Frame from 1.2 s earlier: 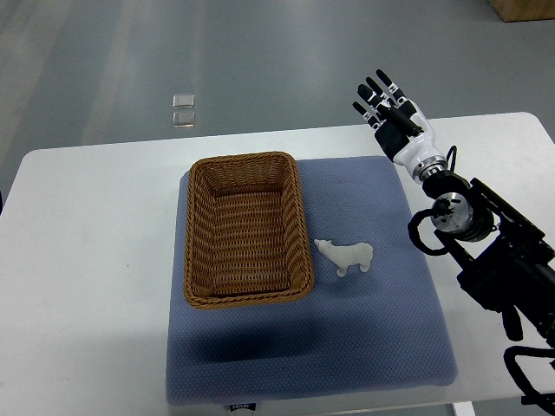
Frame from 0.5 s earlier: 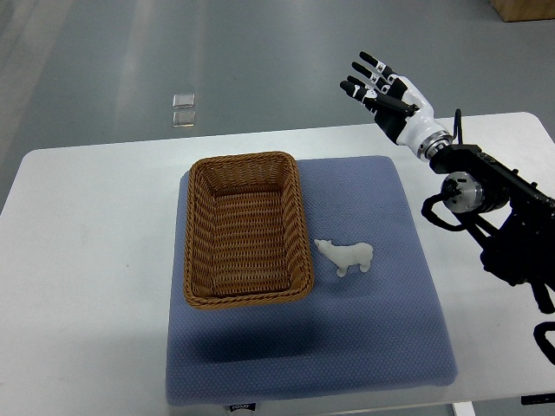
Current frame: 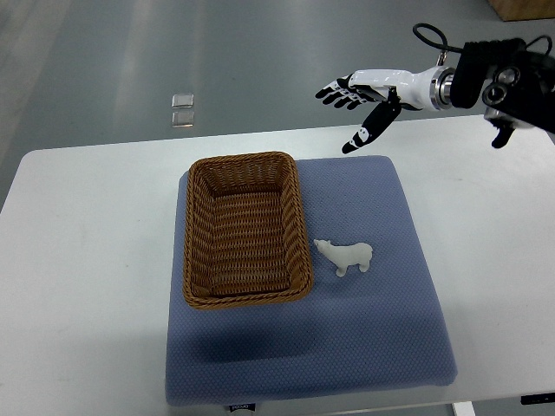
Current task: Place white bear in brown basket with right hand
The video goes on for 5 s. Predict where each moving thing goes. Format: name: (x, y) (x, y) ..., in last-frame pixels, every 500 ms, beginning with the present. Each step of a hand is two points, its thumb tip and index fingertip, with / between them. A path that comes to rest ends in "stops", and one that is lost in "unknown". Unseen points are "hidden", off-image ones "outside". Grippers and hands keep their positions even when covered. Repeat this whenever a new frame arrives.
white toy bear: (345, 257) (345, 257) (345, 257) (345, 257) (345, 257) (345, 257) (345, 256) (347, 241) (353, 150) (287, 129) (238, 164)
right robot hand: (345, 150)/(317, 96) (341, 177)/(306, 128) (357, 224)/(327, 175) (363, 258)/(336, 208) (355, 272)/(330, 224) (349, 271)/(328, 236) (344, 268)/(325, 239) (347, 250)/(335, 225) (355, 159)/(342, 131) (291, 138)/(276, 110) (243, 170)/(226, 142)

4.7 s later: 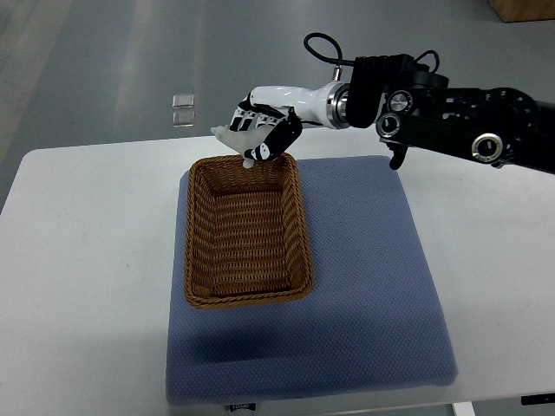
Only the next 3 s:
white toy bear: (244, 146) (234, 177) (225, 208) (218, 233) stops
right robot hand: (247, 154)/(232, 128) (240, 181)/(223, 151) (234, 209)/(214, 174) (239, 222)/(216, 186) (291, 177)/(263, 153) (344, 132)/(310, 121) (387, 96)/(349, 94)

